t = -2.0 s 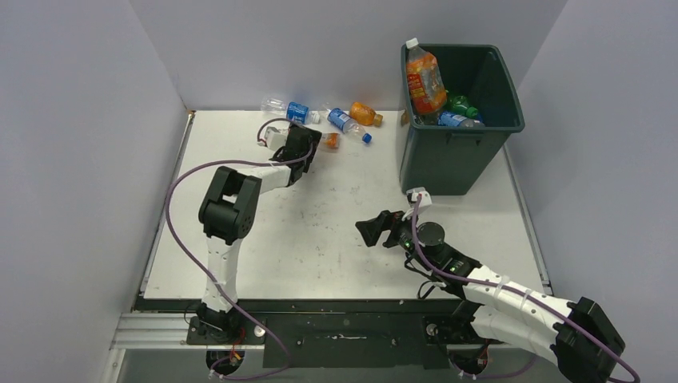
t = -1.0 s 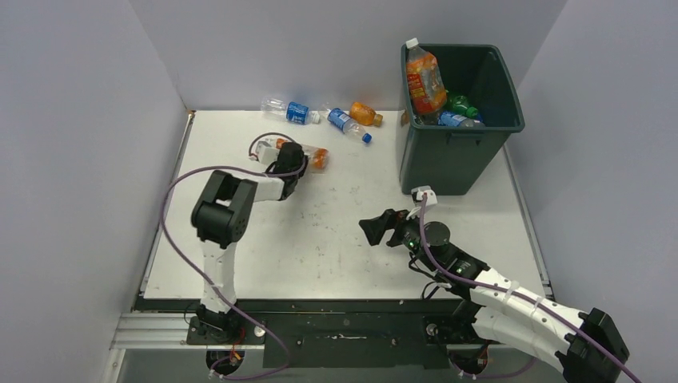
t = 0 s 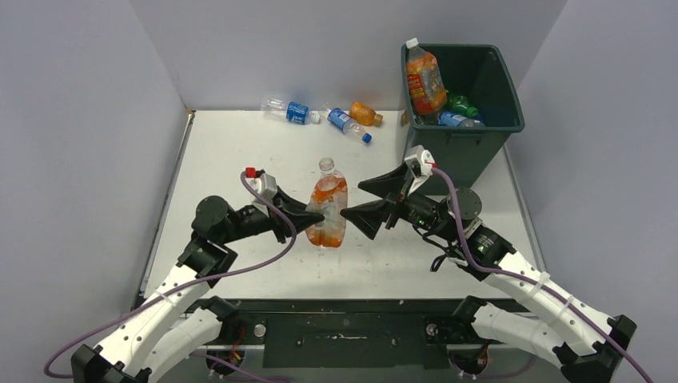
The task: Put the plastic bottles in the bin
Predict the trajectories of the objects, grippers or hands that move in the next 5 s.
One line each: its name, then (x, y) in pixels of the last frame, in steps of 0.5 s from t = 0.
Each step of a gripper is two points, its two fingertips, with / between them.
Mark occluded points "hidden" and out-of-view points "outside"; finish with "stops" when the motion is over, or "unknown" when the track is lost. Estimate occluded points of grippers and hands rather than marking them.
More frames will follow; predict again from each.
crushed clear bottle with orange label: (327, 205) (336, 222) (338, 227) (337, 227) (333, 231) (334, 226) (334, 223) (335, 221) (335, 220) (349, 204) (442, 101)
robot's left gripper: (323, 213)/(324, 214) (331, 227)/(331, 229) (333, 232)/(333, 234) (329, 223)/(334, 239) (330, 213)/(338, 245) (336, 227)/(338, 240) (336, 229)/(337, 234) (336, 228)/(337, 233) (336, 228)/(337, 232) (331, 212)/(341, 243) (306, 190)/(326, 218)
robot's right gripper: (341, 211)/(358, 184) (337, 215)/(348, 187) (337, 195)/(352, 169) (341, 193)/(345, 188) (341, 198)/(345, 190) (341, 193)/(345, 185) (341, 195)/(350, 179) (337, 196)/(352, 178) (334, 185)/(349, 170) (343, 181)/(350, 175) (504, 67)/(519, 70)

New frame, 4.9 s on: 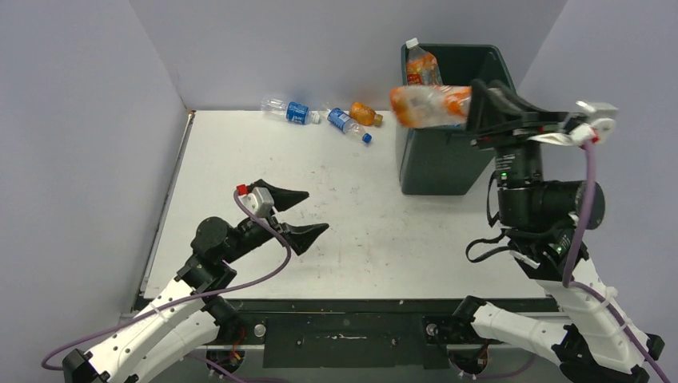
crushed clear bottle with orange label: (436, 106) (480, 72) (491, 58) (477, 94) (478, 102) stops
robot's left gripper: (309, 194)/(328, 223) (298, 184)/(322, 206) (296, 184)/(322, 205) (296, 184)/(322, 205) (274, 179)/(305, 190) (247, 182)/(282, 181) (249, 182)/(283, 181) stops
robot's right gripper: (472, 79)/(487, 79) (512, 50)/(524, 58) (526, 43)/(535, 51) (495, 25)/(525, 47) (469, 33)/(499, 42) (315, 162)/(347, 153) (333, 136)/(360, 131) (334, 142)/(359, 134) (334, 142)/(358, 134) (338, 114)/(364, 110) (339, 125)/(364, 120)

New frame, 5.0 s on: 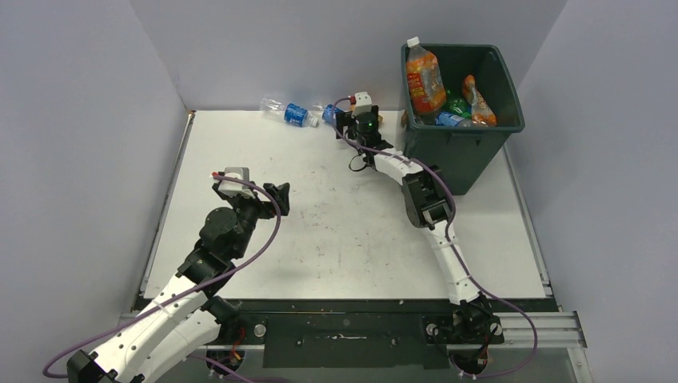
Pepsi bottle with blue cap: (341, 121) (337, 123) (334, 126) (335, 129) (336, 132) (338, 133) (348, 126) (357, 119) (356, 107) (348, 93) (344, 109)
small orange bottle: (367, 113) (367, 113) (366, 113) (366, 113) (366, 113) (364, 113) (357, 114) (350, 114) (341, 116) (330, 118) (322, 121)
robot's right gripper: (338, 125)/(362, 120) (331, 137)/(350, 133) (335, 142)/(345, 140) (323, 127)/(337, 124) (336, 154)/(351, 151) (334, 152)/(347, 155) (359, 113)/(372, 118) (358, 138)/(371, 142) (345, 150)/(358, 151) (343, 122)/(357, 122) (352, 142)/(366, 140)

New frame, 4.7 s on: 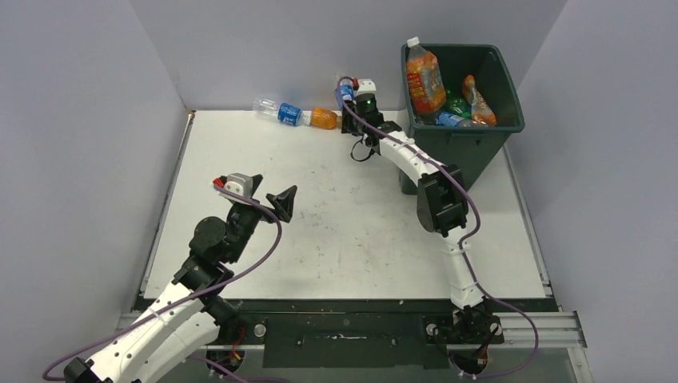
Pepsi bottle with blue cap: (346, 98) (341, 118) (335, 142) (334, 161) (340, 167) (343, 188) (345, 210) (350, 219) (353, 222) (355, 220) (358, 216)
small orange bottle: (327, 119) (317, 123) (304, 128) (295, 132) stops
robot's left gripper: (262, 175)/(295, 185) (262, 175)/(295, 185) (262, 175)/(295, 185) (264, 175)/(297, 187) (264, 175)/(298, 191) (297, 184)/(316, 221) (325, 195)/(323, 226) (335, 202)/(334, 216) (334, 205)/(340, 223) (346, 223)/(352, 240) (348, 221)/(355, 237)
robot's right gripper: (345, 124)/(358, 123) (355, 141)/(368, 137) (341, 166)/(352, 158) (343, 180)/(356, 173) (354, 183)/(369, 177) (368, 224)/(380, 214) (368, 237)/(379, 226) (367, 243)/(377, 231) (375, 213)/(397, 186) (379, 190)/(402, 165) (363, 186)/(383, 167)

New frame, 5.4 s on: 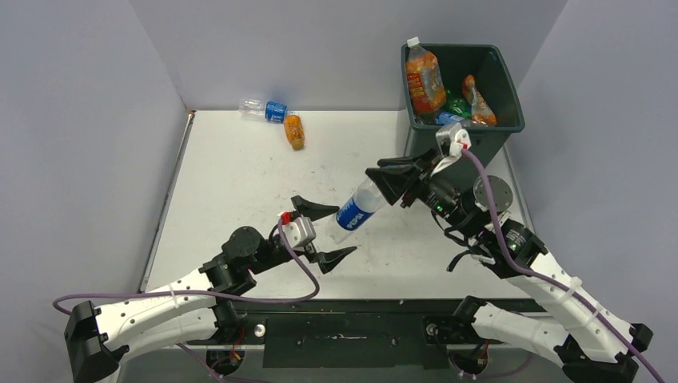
Pepsi bottle with blue cap: (358, 208) (446, 86) (475, 100) (469, 95) stops
small orange bottle: (295, 132) (295, 132) (295, 132) (295, 132) (295, 132) (295, 132) (295, 132) (298, 130) (303, 127) (325, 164) (329, 170)
robot's left gripper: (340, 208)/(356, 245) (323, 195)/(347, 227) (314, 190)/(344, 215) (268, 158)/(296, 147) (277, 146)/(304, 139) (276, 139)/(302, 133) (282, 132)/(307, 126) (288, 135)/(298, 133) (293, 134)/(300, 129) (325, 167)/(329, 165) (330, 171)/(333, 170)
robot's right gripper: (369, 167)/(379, 160) (480, 40)/(496, 47) (450, 24)/(488, 41) (410, 72)/(444, 76) (346, 187)/(374, 181) (360, 199)/(387, 193) (363, 204)/(391, 198) (365, 205)/(393, 199) (354, 206)/(380, 198) (325, 207)/(346, 193) (318, 201)/(341, 186)

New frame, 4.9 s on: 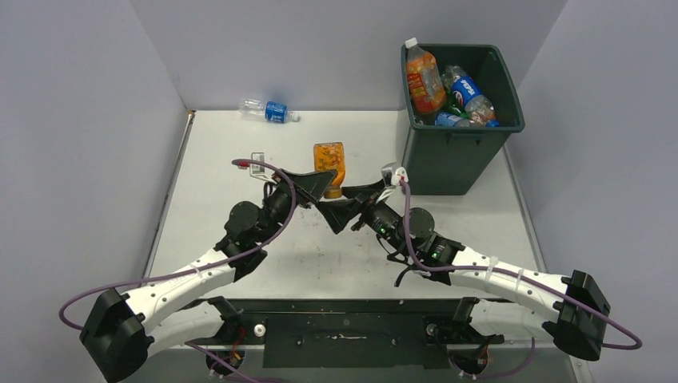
small orange bottle: (329, 169) (329, 176) (382, 121) (487, 58) (464, 71) (451, 75) stops
clear bottle with blue label and white cap: (269, 111) (269, 111) (269, 111) (269, 111) (269, 111) (269, 111) (270, 111) (271, 110) (271, 119) (272, 129) (276, 123)
robot's left gripper: (330, 170)/(334, 170) (330, 178)/(335, 178) (280, 169)/(301, 168) (233, 169)/(264, 162) (231, 161)/(264, 148) (245, 135)/(264, 114) (255, 130)/(264, 107) (264, 120)/(270, 99) (271, 116)/(273, 104) (265, 134)/(266, 123) (273, 137)/(274, 129)
robot's right gripper: (317, 203)/(340, 188) (322, 196)/(331, 190) (367, 144)/(383, 141) (473, 60)/(501, 75) (399, 97)/(434, 104) (361, 189)/(388, 186) (355, 194)/(381, 189) (354, 200)/(379, 195) (354, 202)/(378, 197) (350, 204)/(375, 197) (354, 183)/(379, 173)

